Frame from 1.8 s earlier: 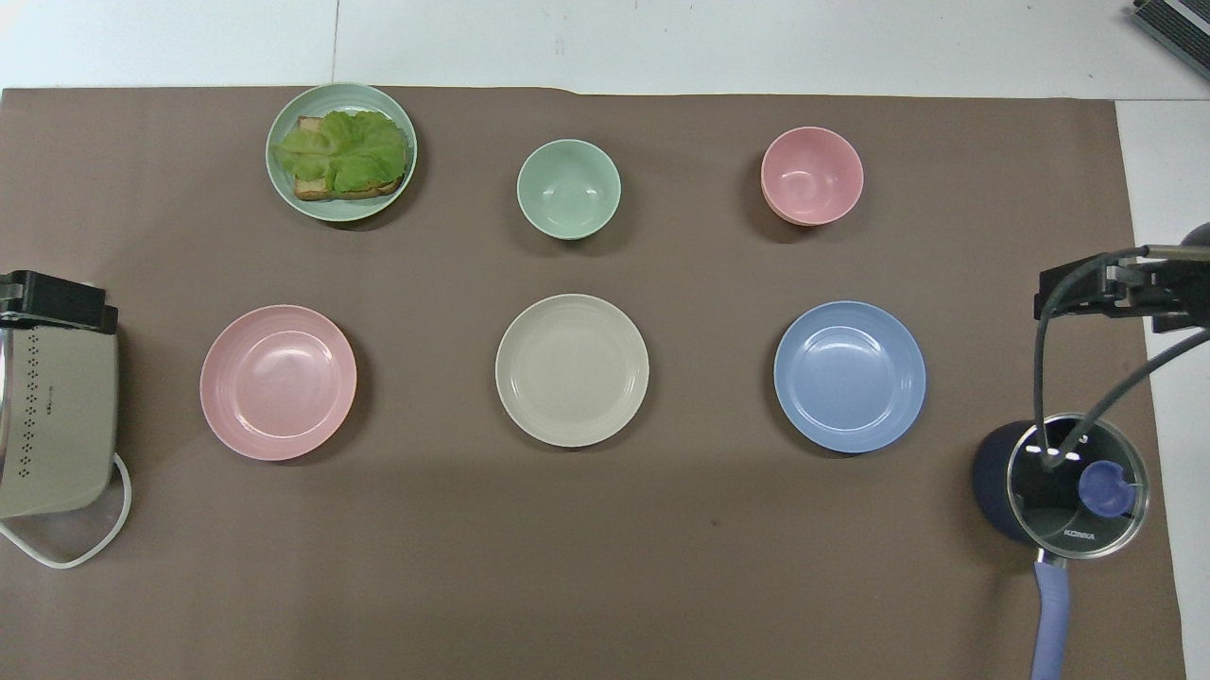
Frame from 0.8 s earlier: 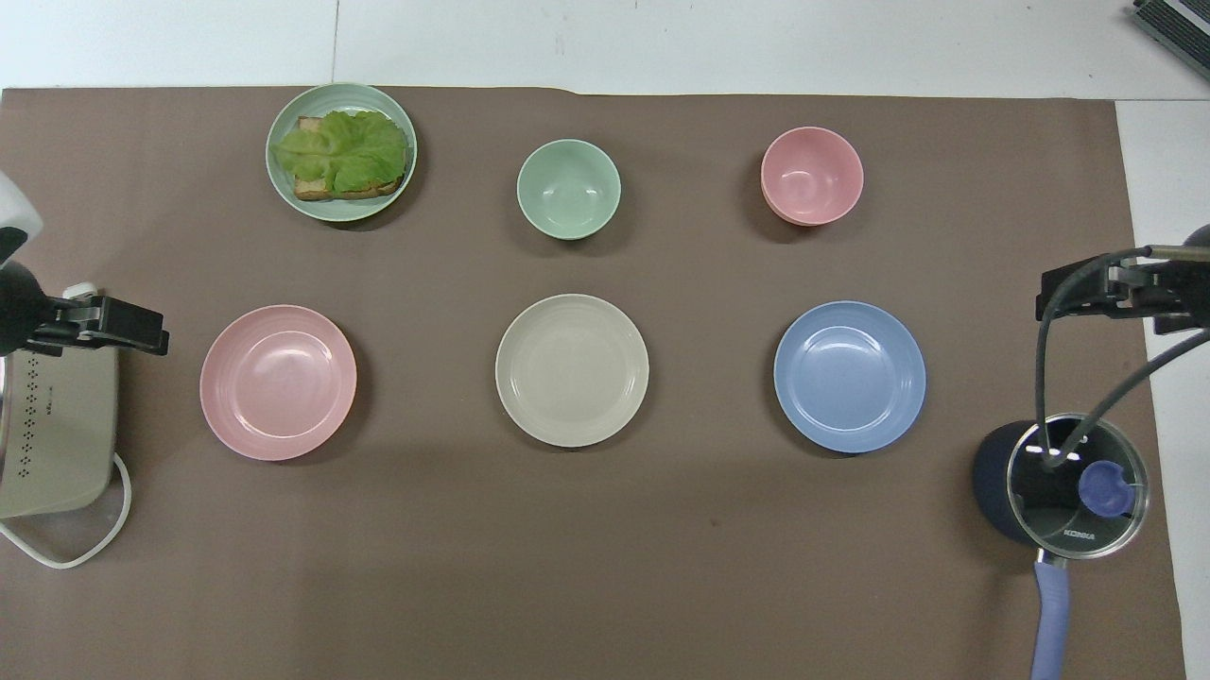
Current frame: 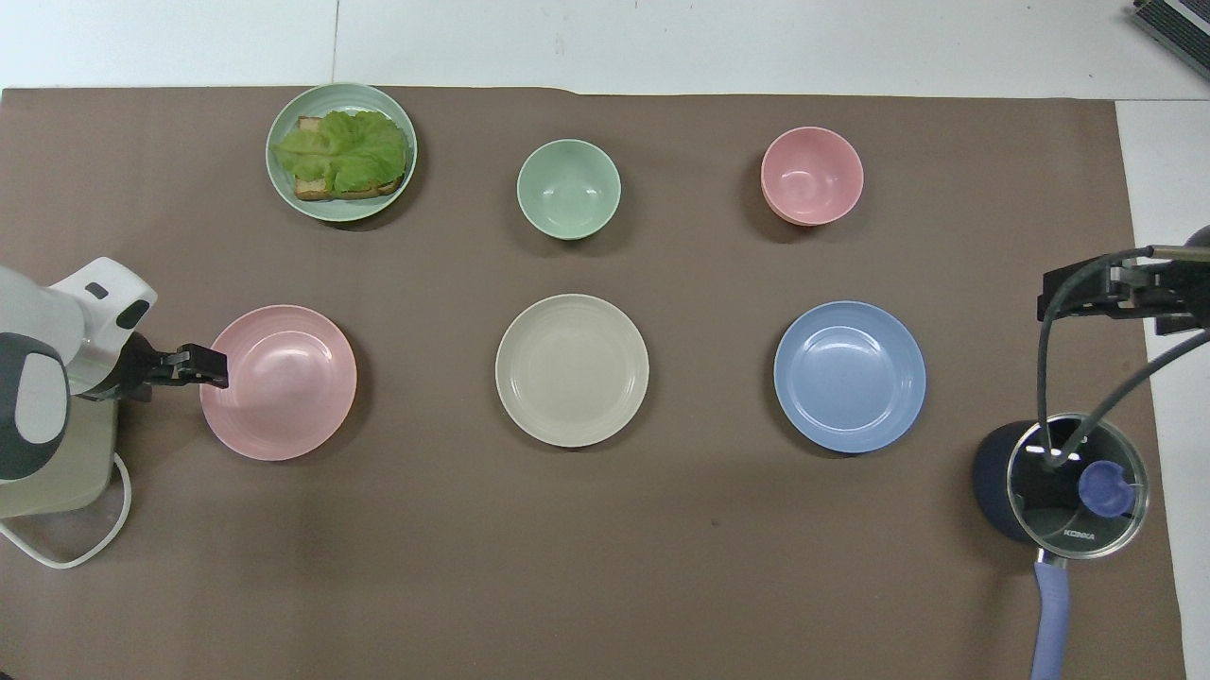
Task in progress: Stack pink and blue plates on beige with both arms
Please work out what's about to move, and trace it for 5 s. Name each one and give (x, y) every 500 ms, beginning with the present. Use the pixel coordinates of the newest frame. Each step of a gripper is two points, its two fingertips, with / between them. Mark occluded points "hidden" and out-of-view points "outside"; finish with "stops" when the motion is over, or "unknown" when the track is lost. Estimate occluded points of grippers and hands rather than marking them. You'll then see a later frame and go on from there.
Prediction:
pink plate: (278, 382) (283, 380) (287, 374) (308, 352) (430, 349) (527, 369) (561, 371) stops
robot's left gripper: (219, 377)/(147, 390) (251, 387)/(190, 407) (220, 395)/(211, 398) (218, 365)/(214, 367) (354, 357)/(351, 358) (458, 374)/(454, 374) (485, 374)/(480, 374) (519, 369)/(463, 373) (388, 323)/(314, 331) (209, 277)/(117, 277) (159, 264)/(57, 262)
robot's right gripper: (1156, 321)/(1045, 309) (1156, 321)/(1045, 309) (1157, 321)/(1045, 309) (1156, 321)/(1045, 309) (1156, 323)/(1045, 311) (1166, 329)/(1055, 315) (1166, 331)/(1055, 317) (1171, 332)/(1060, 317) (1168, 333)/(1058, 318) (1100, 327)/(1003, 319) (997, 336)/(920, 334)

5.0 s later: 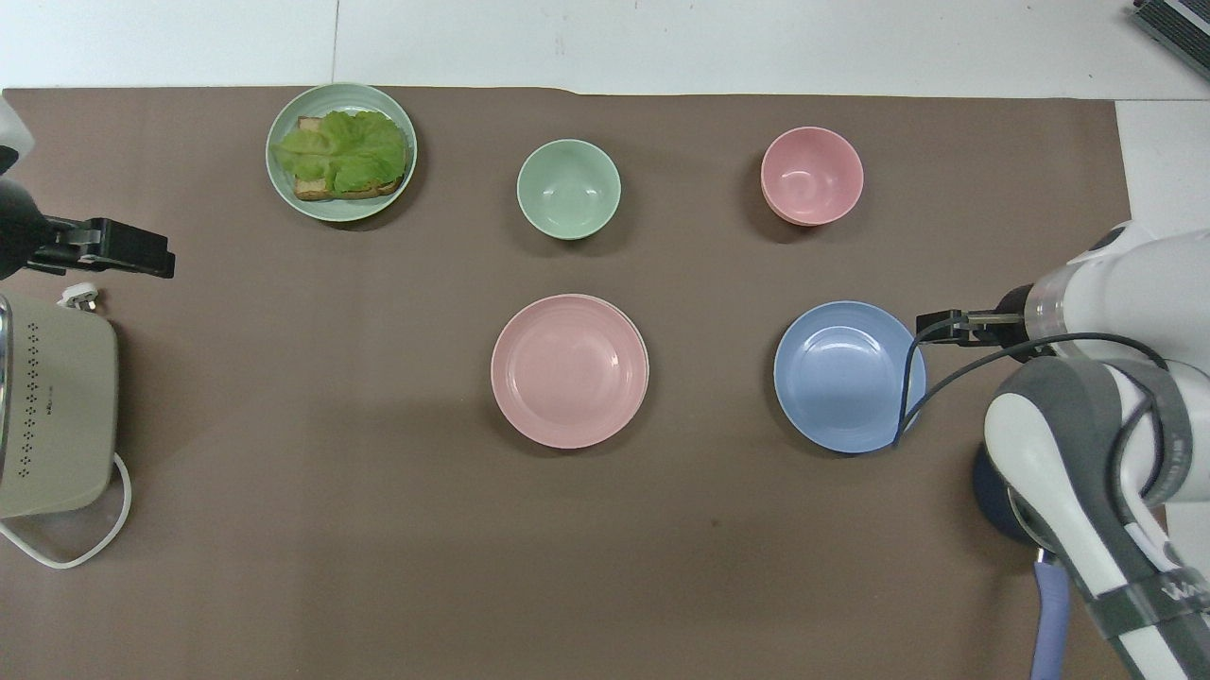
blue plate: (849, 376) (849, 376) (846, 377) (834, 363) (779, 348) (687, 346) (591, 365) (565, 377) stops
robot's right gripper: (998, 337)/(921, 334) (956, 342)/(889, 344) (927, 357)/(884, 358) (898, 356)/(896, 356) (888, 343)/(885, 343) (765, 350)/(762, 350) (671, 368)/(668, 368) (646, 379)/(643, 379) (643, 383)/(640, 383) (655, 382)/(631, 379) (756, 339)/(687, 328)

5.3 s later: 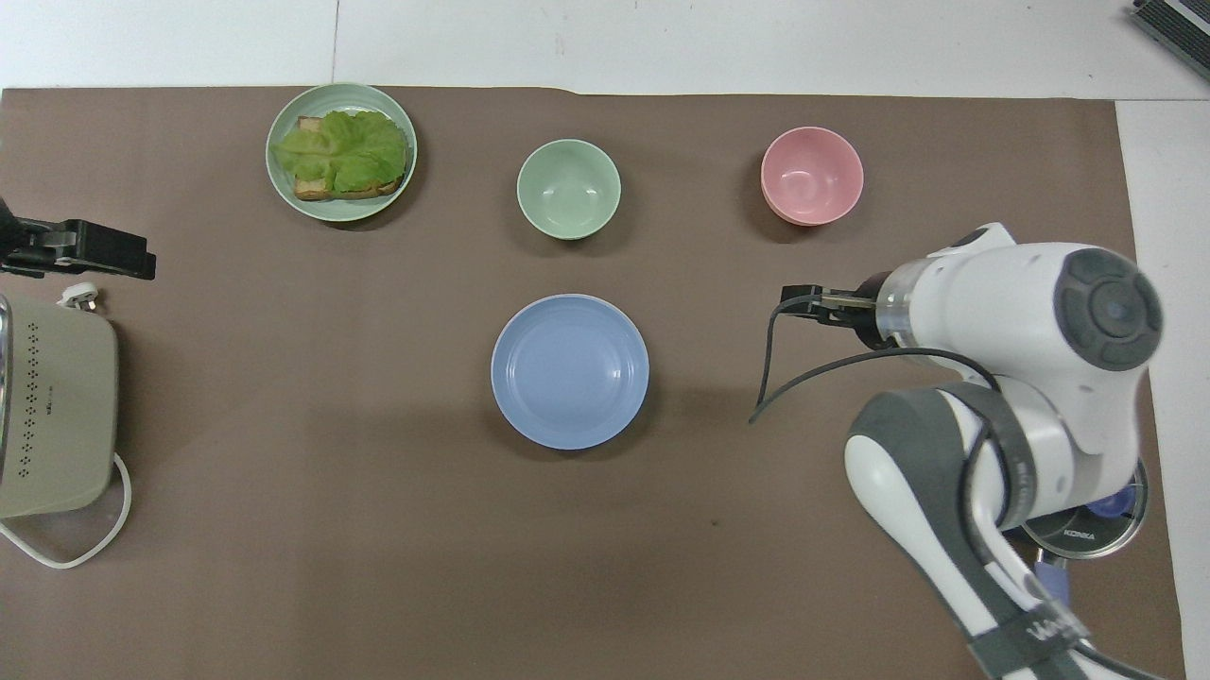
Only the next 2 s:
robot's right gripper: (869, 320)/(796, 306) (1056, 318)/(969, 296) (1146, 320)/(1037, 301) (1140, 318)/(1031, 307) (1140, 313)/(1031, 313)

